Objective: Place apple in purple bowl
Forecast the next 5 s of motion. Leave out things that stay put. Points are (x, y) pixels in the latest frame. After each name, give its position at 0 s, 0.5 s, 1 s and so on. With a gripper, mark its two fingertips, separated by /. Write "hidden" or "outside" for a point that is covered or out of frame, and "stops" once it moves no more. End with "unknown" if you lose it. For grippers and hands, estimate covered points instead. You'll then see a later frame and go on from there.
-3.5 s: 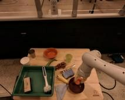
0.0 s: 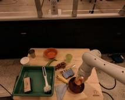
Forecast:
red apple: (79, 82) (79, 82) (79, 82) (74, 87) stops
robot's right gripper: (83, 83)/(76, 82) (83, 83)/(77, 82) (87, 84)/(73, 80) stops

